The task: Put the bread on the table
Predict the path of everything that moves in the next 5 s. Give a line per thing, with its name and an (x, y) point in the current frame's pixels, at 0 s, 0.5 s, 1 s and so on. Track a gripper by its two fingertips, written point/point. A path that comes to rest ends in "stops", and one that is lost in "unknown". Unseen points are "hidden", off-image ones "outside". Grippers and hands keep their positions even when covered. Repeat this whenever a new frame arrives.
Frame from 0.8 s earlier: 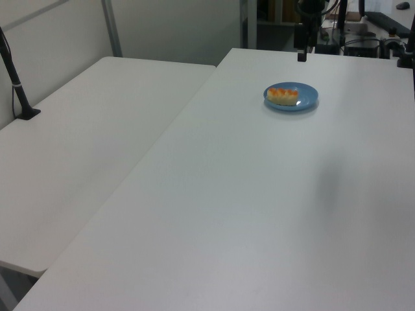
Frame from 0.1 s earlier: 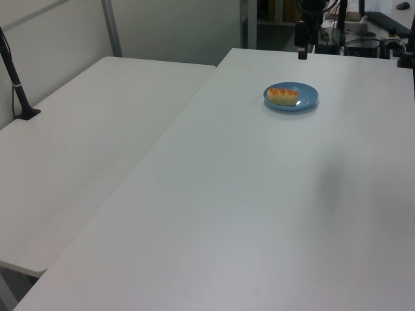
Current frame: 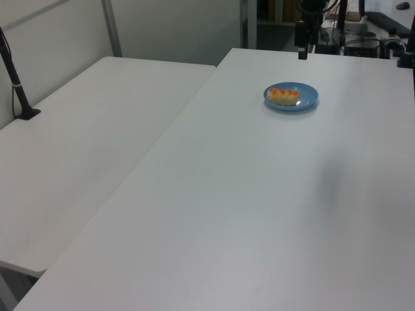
yellow bread with orange top: (282, 97) (282, 97) (282, 97) (282, 97) (282, 97) (282, 95) (283, 87) (296, 84) (300, 96) (293, 115) (281, 126)
gripper: (314, 45)/(304, 59) (312, 42)/(302, 55) (305, 58)/(298, 70) (295, 84)/(288, 96) (293, 89)/(286, 101) (291, 94)/(286, 103) (287, 89)/(285, 92) (303, 81)/(301, 84) (311, 95)/(311, 98) (297, 117)/(296, 121) (288, 123)/(285, 132)

